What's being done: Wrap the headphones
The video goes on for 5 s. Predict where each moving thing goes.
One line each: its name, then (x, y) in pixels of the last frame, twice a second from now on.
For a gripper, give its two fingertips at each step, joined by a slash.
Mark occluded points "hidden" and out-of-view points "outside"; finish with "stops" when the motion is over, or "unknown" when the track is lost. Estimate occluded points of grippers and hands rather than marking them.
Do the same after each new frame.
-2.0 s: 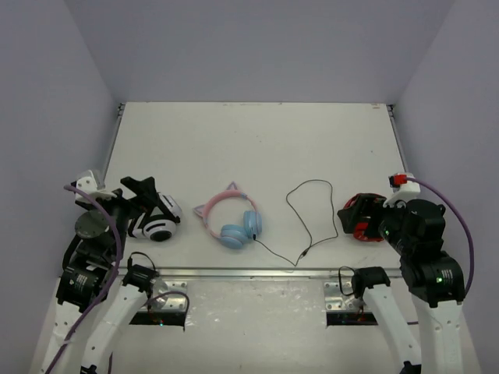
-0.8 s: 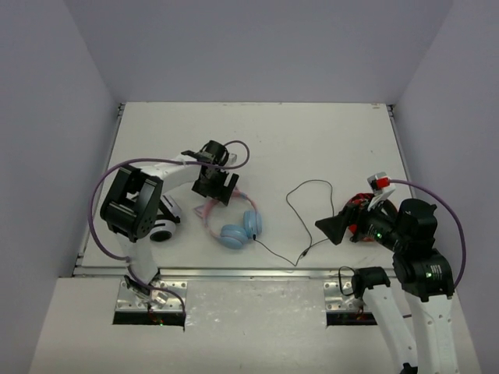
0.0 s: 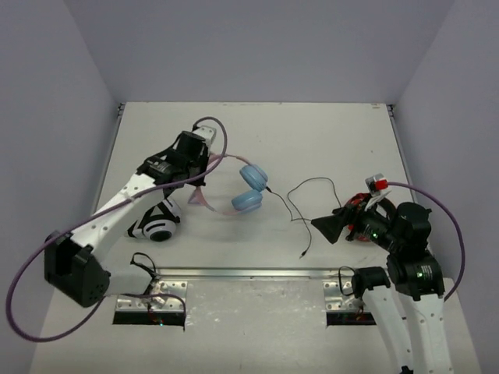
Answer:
pink and blue cat-ear headphones: (232, 185) (215, 163) (211, 157) (203, 158) (250, 211) (282, 244) (284, 234) (278, 215) (278, 197) (245, 144) (222, 101)
thin black headphone cable: (307, 209) (295, 197) (289, 193) (289, 191) (309, 199) (308, 225) (301, 215) (291, 205) (280, 194) (258, 163) (245, 153)
robot's left gripper: (200, 176)/(201, 176) (174, 159)/(176, 159) (171, 154)/(172, 154) (165, 159)/(166, 159) (233, 200)/(234, 200) (262, 213)/(263, 214) (262, 203)/(262, 204) (249, 186)/(251, 188) (240, 165)/(242, 167) (195, 135)/(197, 134) (166, 95)/(169, 93)
robot's right gripper: (313, 220)/(332, 211) (283, 209)/(297, 196) (271, 200)/(275, 194) (302, 183)/(302, 183) (301, 159)/(301, 159) (294, 180)/(294, 180) (289, 182)/(289, 182) (268, 186)/(269, 184) (251, 181)/(253, 177) (240, 204)/(240, 203) (230, 223)/(230, 223)

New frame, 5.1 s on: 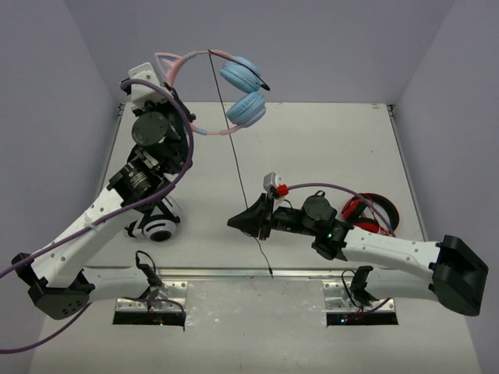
pink and blue cat-ear headphones: (218, 93) (222, 93) (236, 150) (250, 193) (253, 200) (254, 207) (251, 197) (234, 161) (215, 122) (224, 104) (231, 115)
thin black headphone cable: (242, 152) (237, 144) (250, 175) (262, 193) (264, 191) (263, 194) (258, 189) (243, 158) (223, 122) (230, 119) (233, 128)
robot's left gripper: (166, 91)/(169, 90) (173, 97)/(176, 96) (197, 130)/(199, 130) (225, 185)/(226, 186) (214, 188)/(216, 189) (222, 188)/(224, 189) (214, 174)/(215, 175) (192, 133)/(193, 134) (164, 111)/(166, 110) (173, 90)/(175, 89) (183, 110)/(185, 110)
robot's right gripper: (227, 223)/(227, 223) (224, 223)/(224, 223) (243, 198)/(243, 198) (273, 173)/(273, 173) (291, 145)/(291, 145) (283, 150)/(283, 150) (273, 156)/(274, 155) (249, 159)/(251, 157) (234, 183)/(234, 183) (232, 209)/(232, 209) (229, 210)/(229, 210)

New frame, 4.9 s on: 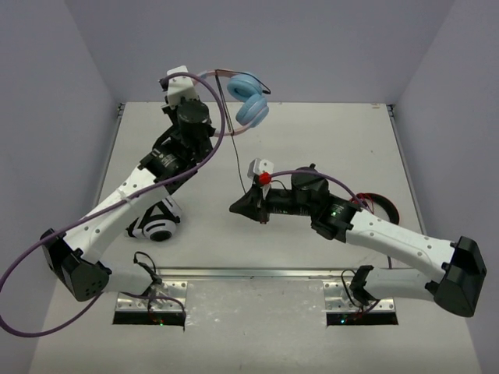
pink and blue cat-ear headphones: (228, 103) (237, 151) (256, 218) (257, 221) (256, 213) (254, 201) (256, 192) (240, 158) (217, 132) (192, 125) (182, 126)
thin black headphone cable: (231, 120) (238, 152) (258, 214) (258, 216) (259, 209) (259, 200) (258, 190) (244, 155) (220, 128) (194, 121) (183, 122)
robot's left gripper: (182, 102)/(184, 102) (197, 146)/(199, 146) (230, 201)/(231, 202) (222, 205)/(223, 205) (221, 194)/(223, 195) (225, 181)/(226, 181) (227, 169)/(229, 169) (214, 131)/(215, 131) (189, 116)/(190, 116) (174, 114)/(176, 114) (161, 117)/(163, 118)
robot's right gripper: (230, 209)/(230, 209) (243, 199)/(243, 199) (264, 190)/(264, 190) (273, 173)/(274, 170) (278, 174)/(280, 169) (279, 177)/(289, 162) (276, 181)/(293, 165) (312, 162)/(336, 165) (308, 188)/(330, 183) (297, 215)/(315, 205) (294, 220)/(312, 211)

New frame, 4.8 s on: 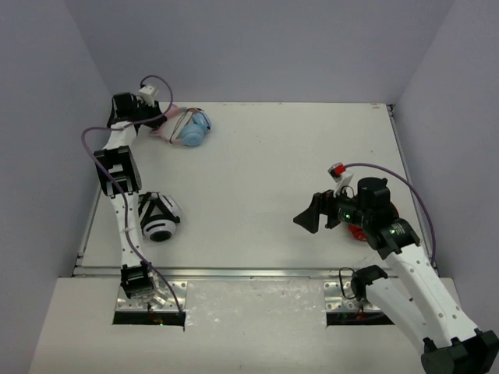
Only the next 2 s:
robot's left gripper: (164, 117)/(165, 117) (159, 116)/(162, 118) (143, 97)/(163, 99) (97, 119)/(123, 102) (114, 182)/(143, 168)
robot's right gripper: (295, 218)/(313, 209) (293, 220)/(311, 213) (296, 216)/(316, 208) (338, 188)/(369, 189) (344, 201)/(375, 201)

